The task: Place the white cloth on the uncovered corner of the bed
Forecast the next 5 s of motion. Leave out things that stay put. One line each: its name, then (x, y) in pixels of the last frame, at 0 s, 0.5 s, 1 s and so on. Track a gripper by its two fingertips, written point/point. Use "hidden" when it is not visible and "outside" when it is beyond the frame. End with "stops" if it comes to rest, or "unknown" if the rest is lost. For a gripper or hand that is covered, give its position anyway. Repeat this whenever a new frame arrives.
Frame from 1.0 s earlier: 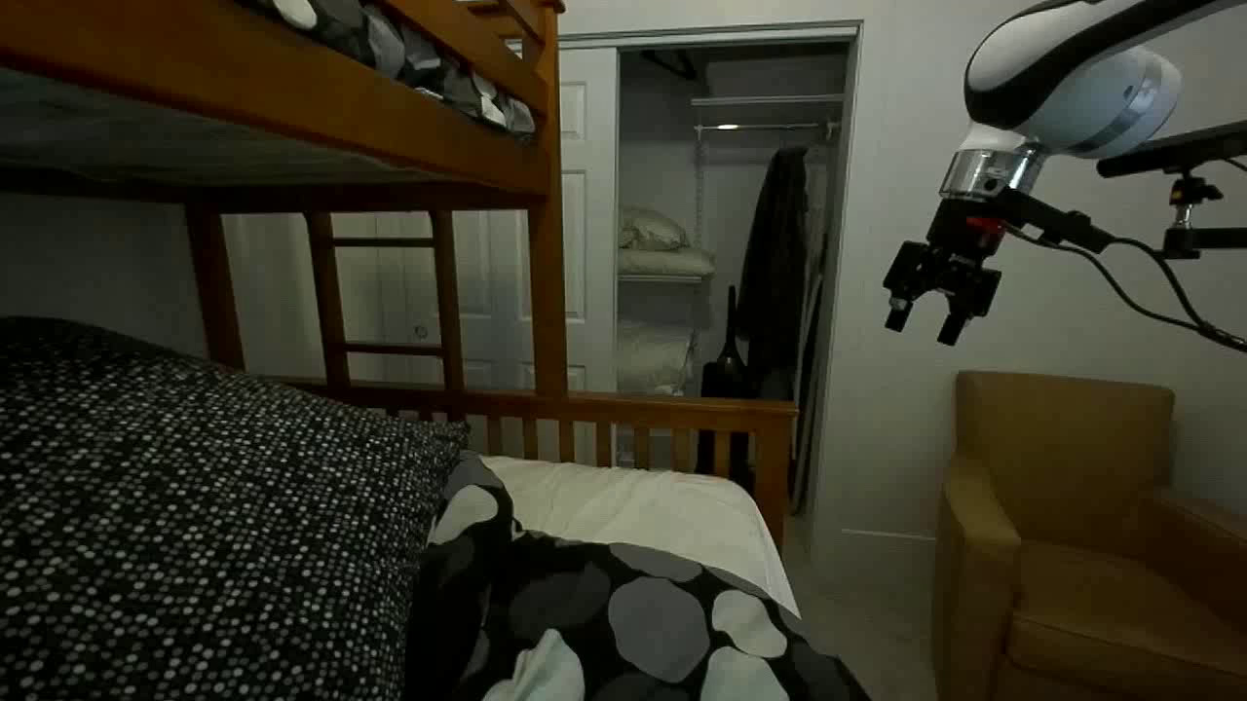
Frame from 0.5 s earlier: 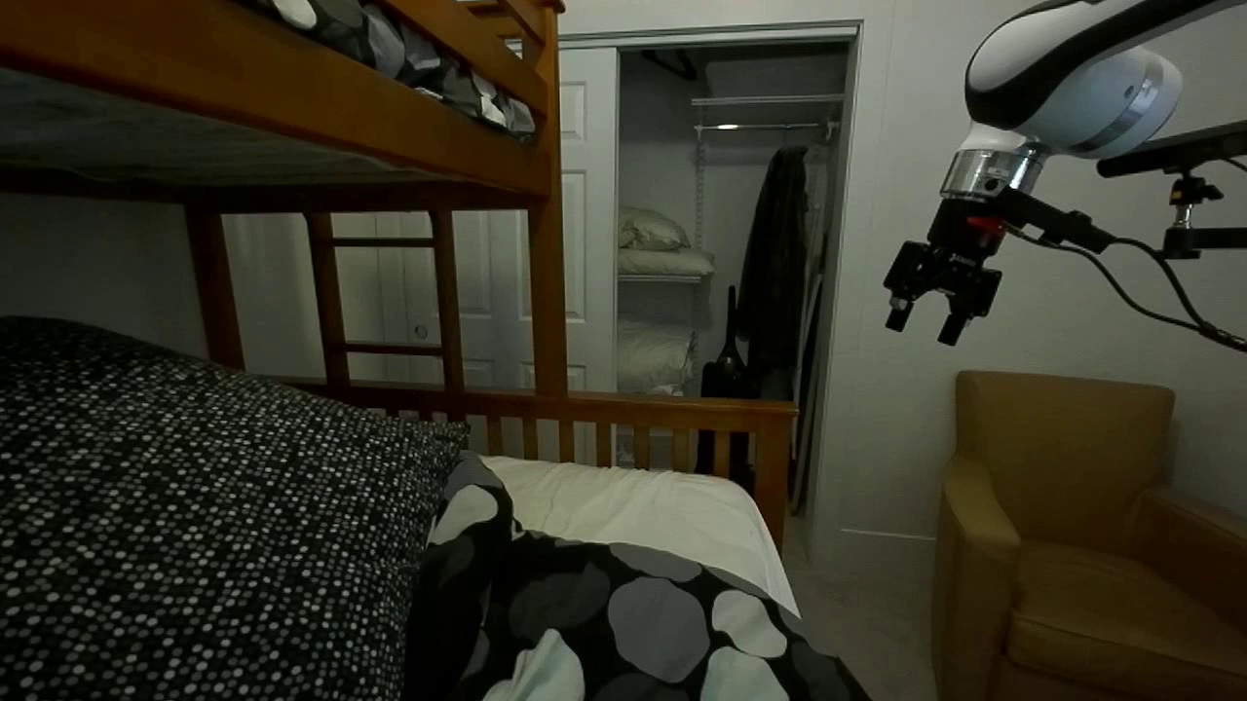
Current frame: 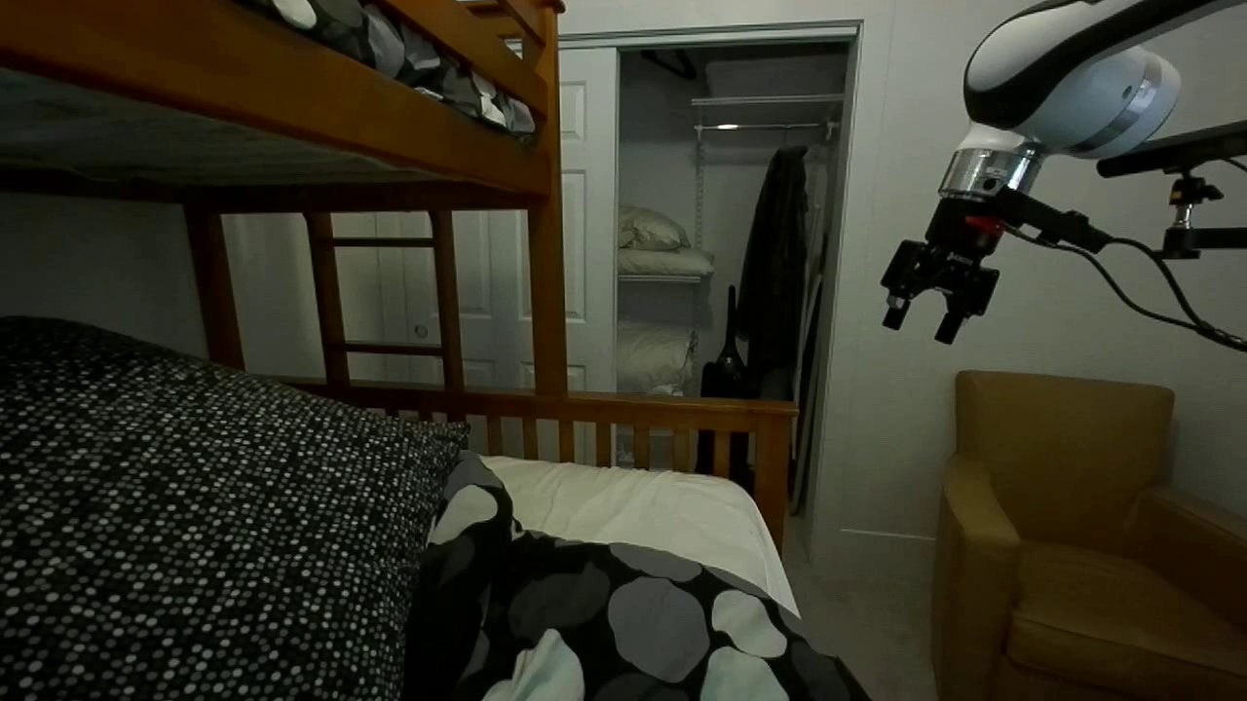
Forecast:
gripper: (942, 342)/(894, 331) (787, 306)/(750, 297) (657, 335)/(624, 332) (626, 351)/(594, 348) (578, 365)/(545, 367) (500, 431)/(473, 442) (471, 480)/(453, 492) (455, 500)/(434, 523) (434, 515)/(410, 546) (412, 515)/(388, 548) (389, 515)/(355, 553)

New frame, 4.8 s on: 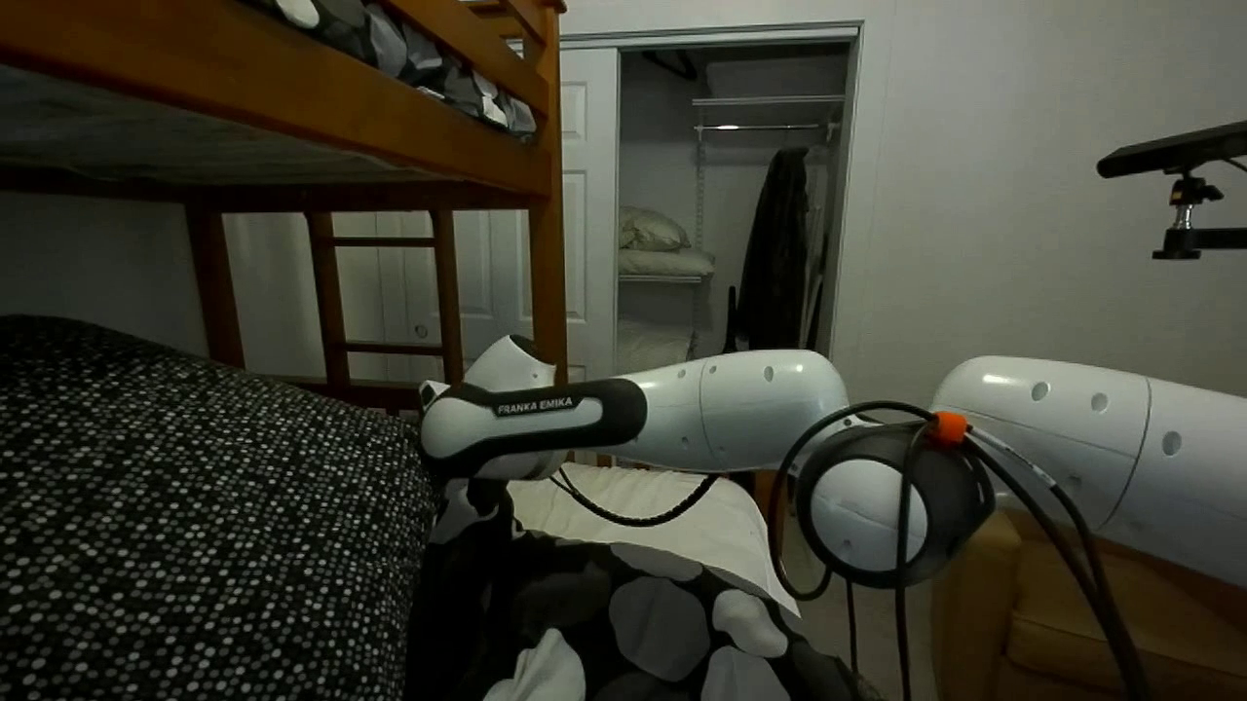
white cloth: hidden hidden hidden hidden hidden (423, 457) (456, 437) (509, 405) (550, 412) (611, 441) (657, 467)
gripper: (399, 500)/(369, 535) (391, 539)/(354, 576) (384, 564)/(365, 581) (374, 570)/(372, 571) (391, 476)/(389, 477) (457, 424)/(456, 425) (493, 397)/(491, 397) (587, 334)/(585, 334) (603, 327)/(602, 327) (659, 342)/(657, 343) (668, 397)/(666, 398)

